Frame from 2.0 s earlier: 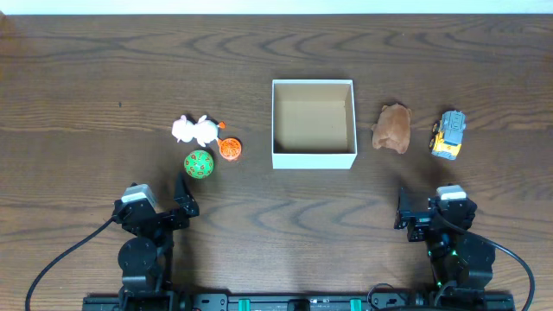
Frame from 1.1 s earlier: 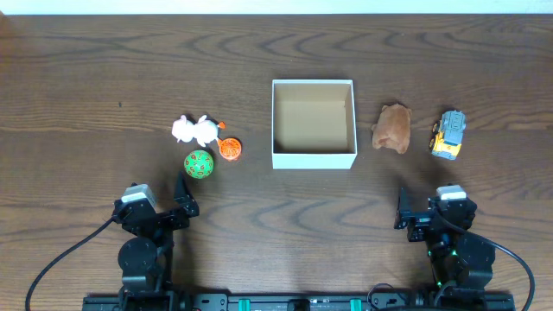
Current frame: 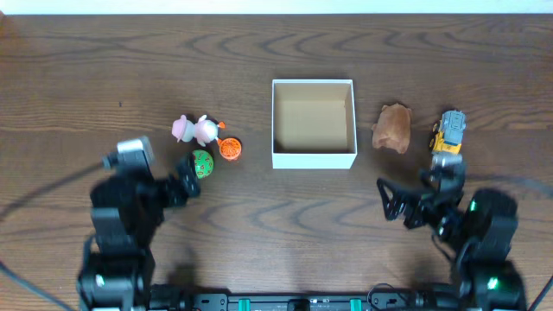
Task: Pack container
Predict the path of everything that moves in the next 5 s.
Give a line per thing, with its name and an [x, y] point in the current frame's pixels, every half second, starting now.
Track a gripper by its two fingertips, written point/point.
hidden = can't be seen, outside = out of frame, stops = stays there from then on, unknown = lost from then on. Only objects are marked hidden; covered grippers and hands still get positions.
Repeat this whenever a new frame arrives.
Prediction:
brown plush animal: [391, 128] [391, 128] [391, 128] [388, 130] [378, 111] [337, 95] [293, 115] stops
robot's left gripper: [145, 162]/[190, 155] [128, 129]/[171, 115] [115, 139]/[156, 121] stops
robot's right gripper: [379, 181]/[417, 173] [396, 108]/[438, 105] [376, 108]/[413, 109] [374, 125]/[399, 126] [390, 114]/[394, 114] [324, 83]/[328, 83] [294, 114]/[298, 115] [281, 114]/[306, 113] [346, 72]/[379, 75] [467, 107]/[501, 128] [440, 125]/[472, 140]

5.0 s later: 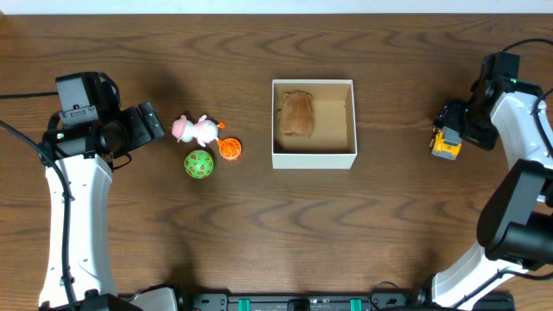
yellow and grey toy truck: [448, 135] [448, 135] [430, 105] [356, 89] [330, 99] [324, 108] [327, 115] stops
robot's right gripper: [440, 125]/[472, 140] [440, 132]/[460, 140] [434, 106]/[455, 114] [344, 89]/[366, 87] [322, 103]/[340, 94] [324, 115]/[335, 99] [332, 127]/[337, 102] [333, 121]/[339, 91] [325, 107]/[341, 69] [383, 86]/[428, 78] [429, 109]/[468, 129]

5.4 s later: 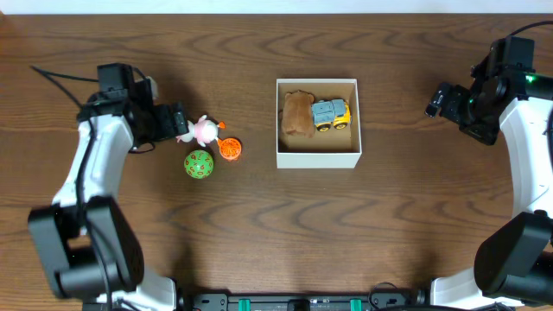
pink and white toy duck: [197, 130] [196, 130] [195, 117] [249, 114] [297, 130] [307, 139] stops
robot's left gripper: [150, 133]/[186, 122] [174, 130]/[193, 125] [182, 124]/[183, 124] [235, 96]/[237, 96] [298, 120]/[299, 120] [289, 131]/[300, 131] [288, 131]/[302, 130] [283, 116]/[302, 116] [199, 134]/[229, 129] [179, 162]/[215, 153] [193, 170]/[208, 167]

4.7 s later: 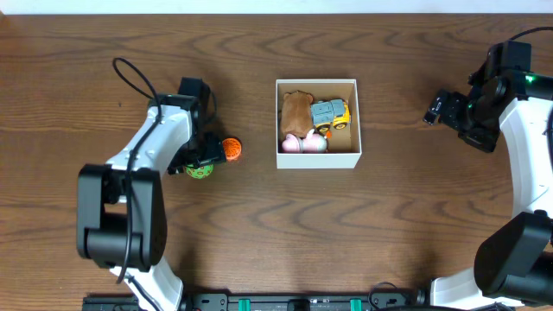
green ball with red marks: [199, 164] [206, 153] [288, 108] [344, 137] hidden [340, 149] stops
robot's left gripper: [185, 170]/[214, 163] [198, 162]/[213, 159] [280, 107]/[296, 109] [336, 139]/[352, 145] [326, 138]/[357, 152] [257, 104]/[297, 116] [195, 131]/[233, 129] [209, 147]/[244, 146] [212, 147]/[245, 146] [215, 150]/[246, 150] [219, 149]/[247, 149]

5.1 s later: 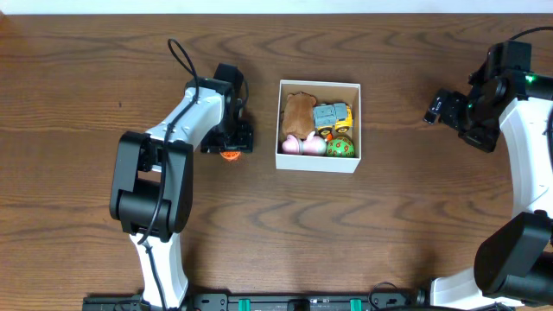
small round orange toy: [230, 149] [228, 150] [226, 151] hidden hidden hidden [329, 132] stops
robot's left gripper: [219, 150]/[247, 151] [222, 152]/[243, 153] [216, 154]/[236, 154] [238, 97]/[260, 100] [320, 127]/[338, 137] [306, 126]/[339, 143] [209, 76]/[262, 87] [57, 138]/[132, 126] [63, 135]/[137, 123] stops
robot's right gripper: [426, 118]/[464, 139] [426, 118]/[464, 139] [426, 118]/[464, 139] [426, 118]/[464, 138] [426, 118]/[464, 139] [426, 112]/[464, 132] [425, 89]/[471, 93] [450, 171]/[522, 151] [447, 202]/[520, 181] [443, 204]/[512, 183] [432, 168]/[496, 149]

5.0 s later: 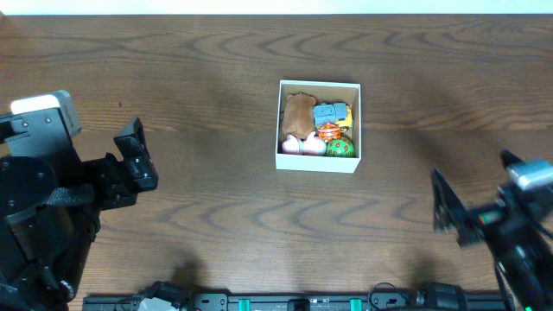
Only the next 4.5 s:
robot's left gripper: [63, 135]/[137, 123] [63, 135]/[137, 123] [63, 135]/[137, 123] [63, 135]/[137, 123] [63, 135]/[137, 123] [62, 135]/[137, 123] [48, 138]/[103, 105] [89, 179]/[128, 149] [104, 201]/[136, 173] [113, 201]/[143, 175]
robot's right gripper: [432, 168]/[496, 149] [396, 177]/[443, 160] [385, 194]/[431, 177] [382, 197]/[425, 182] stops

